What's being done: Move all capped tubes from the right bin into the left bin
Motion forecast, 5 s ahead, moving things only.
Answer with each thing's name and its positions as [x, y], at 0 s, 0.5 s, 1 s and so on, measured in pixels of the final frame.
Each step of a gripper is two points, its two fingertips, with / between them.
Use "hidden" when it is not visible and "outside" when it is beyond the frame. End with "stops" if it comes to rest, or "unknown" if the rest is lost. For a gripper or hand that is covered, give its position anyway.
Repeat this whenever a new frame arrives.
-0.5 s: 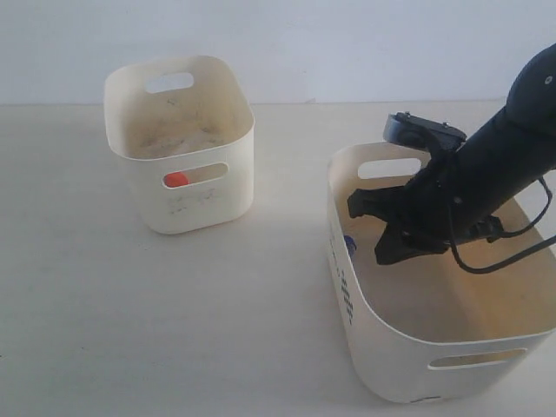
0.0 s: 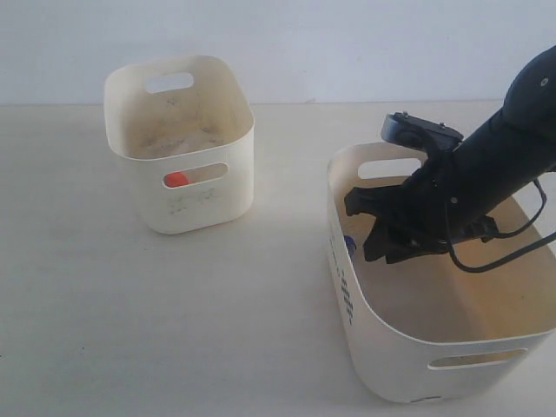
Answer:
clear tube with blue cap: [359, 272] [359, 272] [359, 272] [359, 272] [361, 272] [370, 274] [379, 253] [358, 178] [290, 72] [226, 57] [208, 131]
robot's right gripper: [366, 249]/[387, 252] [349, 243]/[402, 250] [349, 246]/[402, 252] [350, 275]/[402, 281] [352, 285]/[403, 290] [362, 287]/[395, 290] [366, 281]/[391, 283] [380, 197]/[407, 199] [287, 80]/[315, 83] [197, 72]/[223, 75] [176, 97]/[231, 102]

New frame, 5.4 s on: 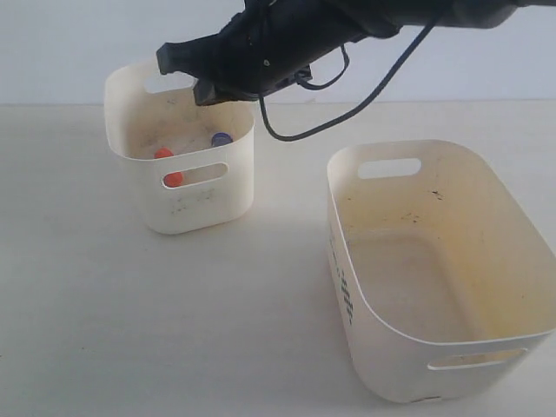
robot's right gripper: [194, 96]/[196, 96] [224, 139]/[224, 139] [253, 187]/[254, 187] [270, 80]/[271, 80] [505, 117]/[506, 117] outside outside outside outside outside outside

